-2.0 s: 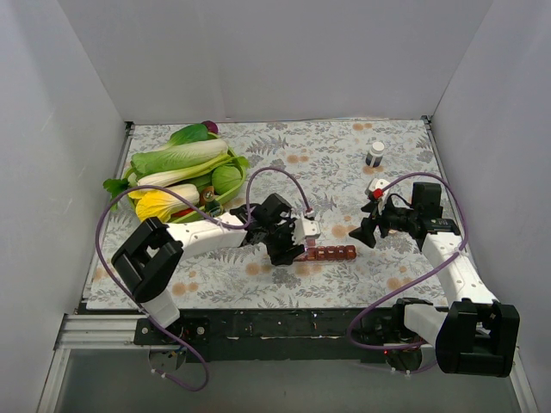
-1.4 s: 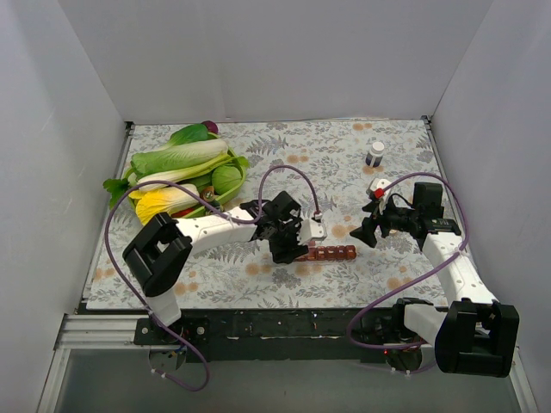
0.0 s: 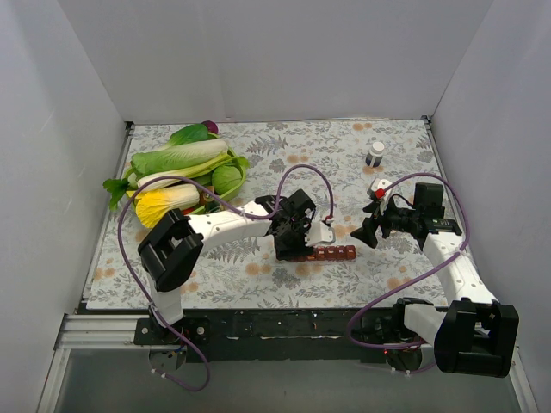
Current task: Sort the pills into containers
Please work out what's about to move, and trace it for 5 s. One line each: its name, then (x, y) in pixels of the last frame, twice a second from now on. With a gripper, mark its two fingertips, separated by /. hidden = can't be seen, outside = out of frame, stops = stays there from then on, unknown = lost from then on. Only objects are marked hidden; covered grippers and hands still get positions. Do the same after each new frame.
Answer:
robot's left gripper: (288, 245)/(289, 260) (289, 244)/(290, 259) (290, 244)/(290, 259) (289, 243)/(290, 258) (289, 243)/(289, 258) (290, 242)/(289, 258) (290, 242)/(289, 257) (289, 241)/(288, 256) (286, 241)/(287, 257) (281, 227)/(288, 243) (283, 206)/(291, 225)

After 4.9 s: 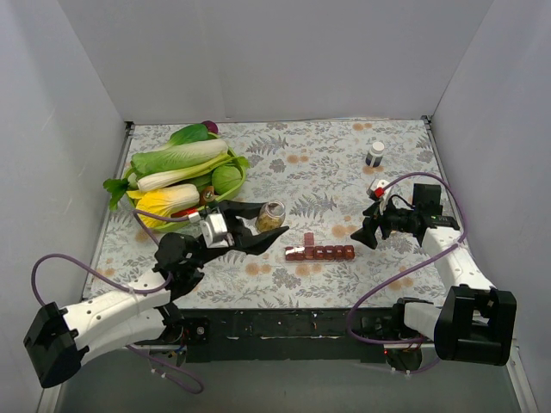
clear pill bottle with yellow capsules: (270, 216) (284, 238) (292, 242) hidden hidden hidden hidden hidden hidden hidden hidden
robot's left gripper: (279, 205)/(288, 224) (289, 230)/(294, 247) (290, 243)/(292, 258) (290, 245)/(291, 260) (288, 247)/(289, 262) (290, 246)/(291, 261) (289, 247)/(290, 262) (289, 244)/(290, 260) (289, 245)/(289, 260) (288, 243)/(288, 258) (288, 240)/(288, 256)

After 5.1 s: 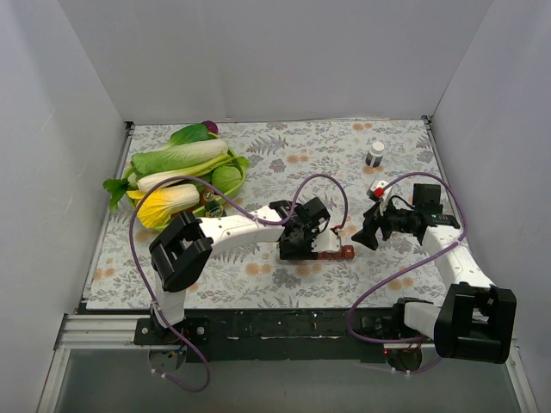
clear pill bottle with yellow capsules: hidden hidden hidden hidden (273, 240) (261, 253) (258, 261) (259, 262) (267, 267) (274, 271) (278, 273)
round pill bottle lid: hidden hidden hidden hidden (394, 227) (394, 227) hidden hidden hidden (316, 253) (298, 258)
robot's left gripper: (288, 241)/(288, 256) (289, 241)/(288, 257) (287, 242)/(288, 257) (282, 239)/(285, 255) (278, 234)/(286, 250) (268, 243)/(274, 262) (266, 252)/(271, 271) (268, 256)/(272, 273) (272, 262)/(276, 279) (280, 271)/(283, 286) (288, 273)/(290, 288)
robot's right gripper: (352, 236)/(364, 215) (352, 236)/(364, 215) (352, 236)/(364, 215) (352, 236)/(364, 215) (354, 236)/(365, 211) (379, 231)/(390, 208) (387, 232)/(400, 219) (387, 233)/(394, 226) (371, 234)/(375, 226) (312, 264)/(306, 252) (295, 268)/(288, 256)

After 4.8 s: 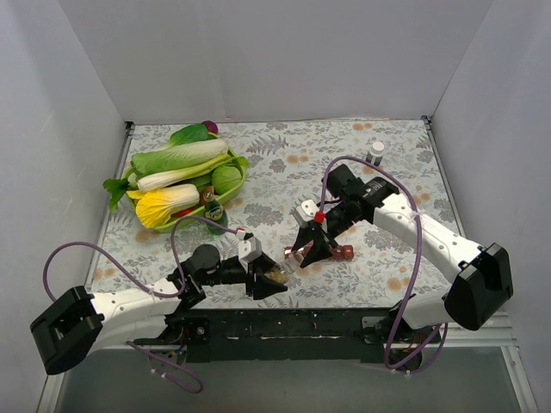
clear pill bottle with yellow capsules: (278, 273) (279, 274) (280, 275) (281, 272) (283, 266) (287, 257) (291, 265) (290, 267) (286, 255) (285, 254) (286, 271)
robot's left gripper: (286, 272)/(288, 287) (288, 275)/(290, 290) (287, 274)/(289, 289) (285, 267)/(290, 281) (283, 264)/(290, 277) (293, 256)/(298, 271) (295, 271)/(297, 287) (295, 270)/(297, 286) (282, 253)/(292, 264) (288, 253)/(294, 268) (292, 274)/(294, 290)
robot's right gripper: (298, 264)/(291, 253) (295, 271)/(287, 259) (294, 273)/(287, 262) (293, 267)/(289, 256) (286, 263)/(289, 255) (293, 254)/(289, 230) (310, 281)/(291, 256) (300, 272)/(291, 259) (286, 253)/(288, 245) (294, 251)/(285, 225) (306, 281)/(285, 258)

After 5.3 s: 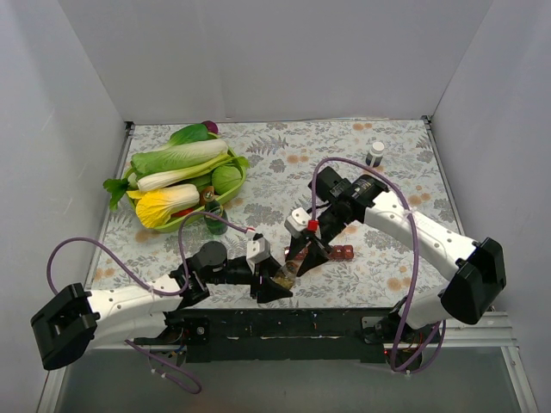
clear pill bottle with yellow capsules: (286, 274) (282, 256) (286, 248) (291, 269) (290, 268) (287, 256) (286, 248) (288, 275) (290, 275) (292, 263) (294, 249)
round pill bottle lid: (291, 268) (285, 248) (289, 241) (296, 262) (295, 261) (289, 249) (288, 241) (292, 268) (294, 269) hidden hidden
robot's left gripper: (292, 276)/(293, 291) (281, 252)/(291, 263) (289, 247)/(296, 262) (296, 272)/(297, 289) (295, 269)/(297, 285) (284, 254)/(293, 266) (291, 250)/(298, 264) (294, 277)/(295, 293) (296, 279)/(296, 295) (297, 279)/(297, 295) (293, 247)/(303, 259)
robot's right gripper: (294, 274)/(285, 263) (284, 249)/(285, 240) (300, 252)/(289, 222) (310, 287)/(288, 262) (297, 272)/(288, 259) (285, 254)/(286, 245) (303, 245)/(293, 216) (306, 284)/(286, 262) (302, 283)/(283, 263) (296, 279)/(286, 267) (290, 247)/(290, 236)

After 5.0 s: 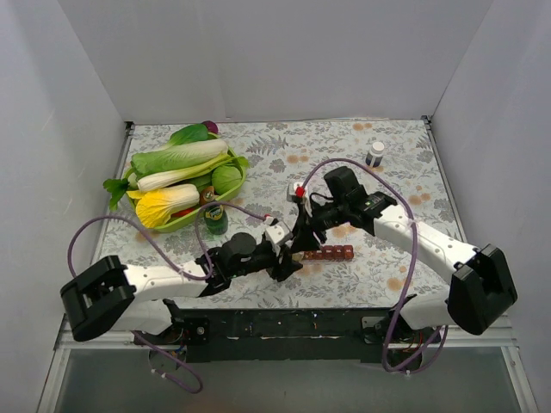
clear pill bottle with yellow capsules: (294, 251) (292, 241) (289, 258) (289, 260) (310, 239) (383, 181) (416, 168) (414, 169) hidden (414, 169) (414, 169)
round pill bottle lid: hidden (296, 234) (294, 251) (294, 252) (296, 246) hidden hidden hidden hidden (418, 160) (418, 160)
robot's left gripper: (293, 249)/(302, 262) (293, 240)/(301, 253) (293, 261)/(298, 276) (293, 264)/(297, 279) (286, 244)/(299, 273) (270, 235)/(287, 264) (264, 234)/(283, 262) (267, 238)/(286, 263) (277, 244)/(295, 256) (282, 224)/(300, 228) (292, 222)/(302, 222)
robot's right gripper: (290, 250)/(290, 239) (301, 240)/(296, 214) (300, 268)/(286, 246) (293, 265)/(286, 252) (304, 246)/(302, 234) (398, 174)/(408, 167) (412, 166)/(423, 161) (404, 166)/(425, 157) (341, 228)/(341, 203) (336, 263)/(332, 238) (338, 263)/(335, 241)

